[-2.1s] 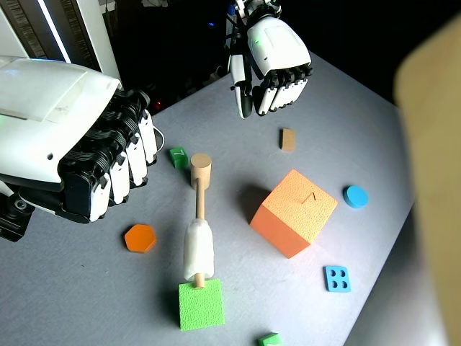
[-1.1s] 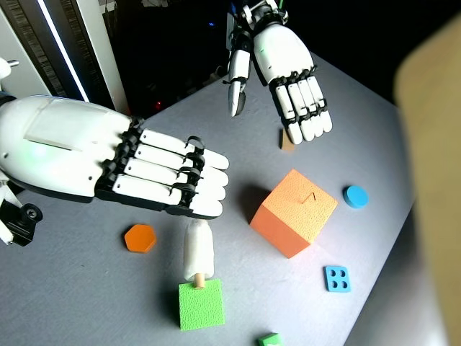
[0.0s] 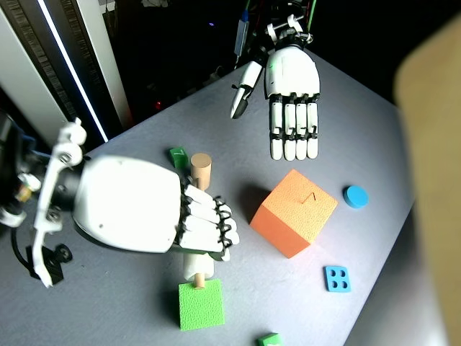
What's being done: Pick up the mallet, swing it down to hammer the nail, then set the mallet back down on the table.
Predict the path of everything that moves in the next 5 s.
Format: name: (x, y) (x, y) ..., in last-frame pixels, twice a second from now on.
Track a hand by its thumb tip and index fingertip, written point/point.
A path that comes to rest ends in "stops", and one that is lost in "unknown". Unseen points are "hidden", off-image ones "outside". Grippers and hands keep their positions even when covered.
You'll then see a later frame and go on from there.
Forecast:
wooden mallet with white grip: (200, 225) (200, 225) (200, 225) (200, 225) (200, 225) (200, 225) (194, 224) (184, 221) (174, 219) (157, 223) (148, 257)
left robot hand: (180, 186)/(226, 210) (187, 205)/(235, 218) (191, 218)/(236, 226) (190, 226)/(236, 233) (189, 228)/(234, 234) (188, 230)/(230, 234) (186, 228)/(221, 231) (183, 224)/(208, 225) (180, 220)/(194, 220) (166, 220)/(180, 220) (167, 249)/(186, 249)
right robot hand: (233, 118)/(277, 159) (235, 122)/(277, 165) (241, 130)/(283, 172) (239, 135)/(281, 178) (239, 137)/(281, 180) stops

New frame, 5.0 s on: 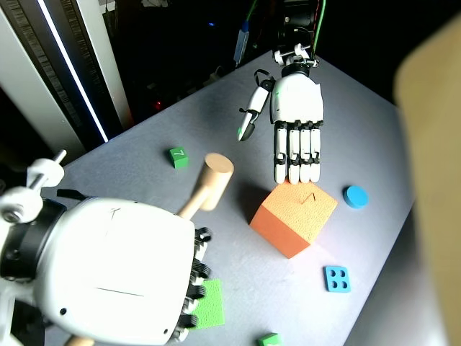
wooden mallet with white grip: (148, 257) (186, 253) (224, 248) (257, 238) (282, 219) (265, 228) (254, 234) (248, 238) (231, 237) (181, 218) (183, 208)
small thin nail: (309, 197) hidden hidden hidden hidden hidden hidden hidden hidden (299, 205) (299, 205)
left robot hand: (167, 249)/(186, 249) (203, 245)/(224, 248) (238, 240)/(262, 247) (269, 231)/(294, 239) (294, 214)/(316, 221) (274, 224)/(293, 231) (263, 229)/(280, 237) (256, 232)/(273, 241) (239, 230)/(255, 239) (193, 209)/(209, 217) (191, 200)/(204, 204)

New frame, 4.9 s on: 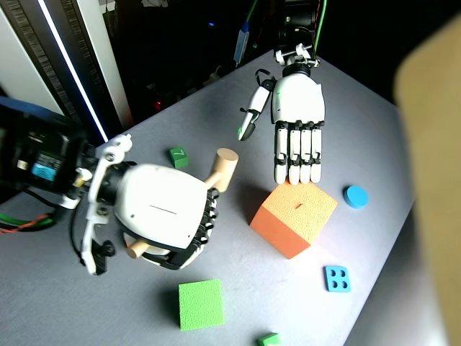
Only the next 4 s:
wooden mallet with white grip: (180, 210) (195, 199) (196, 203) (198, 207) (199, 210) (205, 227) (207, 234) stops
left robot hand: (189, 202)/(202, 206) (200, 193)/(213, 197) (200, 192)/(218, 201) (199, 191)/(223, 205) (199, 190)/(228, 209) (196, 192)/(229, 213) (178, 180)/(220, 207) (148, 162)/(189, 180) (143, 165)/(164, 181)
right robot hand: (240, 140)/(280, 183) (251, 136)/(295, 178) (251, 130)/(298, 173) (252, 124)/(300, 167) (253, 118)/(303, 161) (252, 118)/(301, 162) (252, 119)/(296, 163) (258, 120)/(297, 138) (268, 125)/(291, 127)

